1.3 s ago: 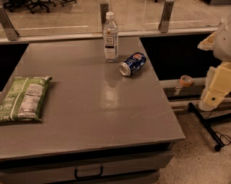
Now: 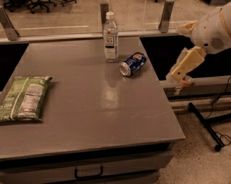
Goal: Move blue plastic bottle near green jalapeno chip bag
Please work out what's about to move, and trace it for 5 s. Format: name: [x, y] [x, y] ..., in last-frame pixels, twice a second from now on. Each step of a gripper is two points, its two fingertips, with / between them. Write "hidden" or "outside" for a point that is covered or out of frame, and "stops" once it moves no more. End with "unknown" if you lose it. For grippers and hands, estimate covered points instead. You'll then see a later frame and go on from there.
clear plastic bottle with white cap: [111, 38] [111, 38] [111, 38] [111, 38] [111, 38] [111, 38] [111, 38] [108, 36] [96, 30] [86, 27] [83, 27]
robot gripper with yellow fingers: [169, 78]/[178, 30] [152, 65]/[167, 28] [142, 58]/[161, 28] [136, 55]/[157, 29] [123, 55]/[144, 29] [111, 52]/[132, 30] [102, 48]/[119, 30] [99, 42]/[111, 30] [88, 36]/[97, 26] [78, 31]/[88, 21] [75, 32]/[86, 22]

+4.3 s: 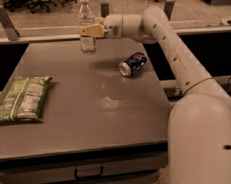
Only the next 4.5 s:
clear plastic bottle with white cap: [87, 27] [84, 27] [76, 27] [64, 32] [59, 44] [57, 54] [53, 61] [49, 67] [47, 69] [47, 69]
robot gripper with yellow fingers: [79, 31]/[89, 21] [76, 31]/[86, 22] [67, 29]/[78, 22] [53, 33]/[66, 27] [47, 47]/[60, 38] [43, 58]/[57, 46] [37, 64]/[53, 50] [30, 74]/[56, 50] [29, 80]/[64, 46] [31, 82]/[67, 44]

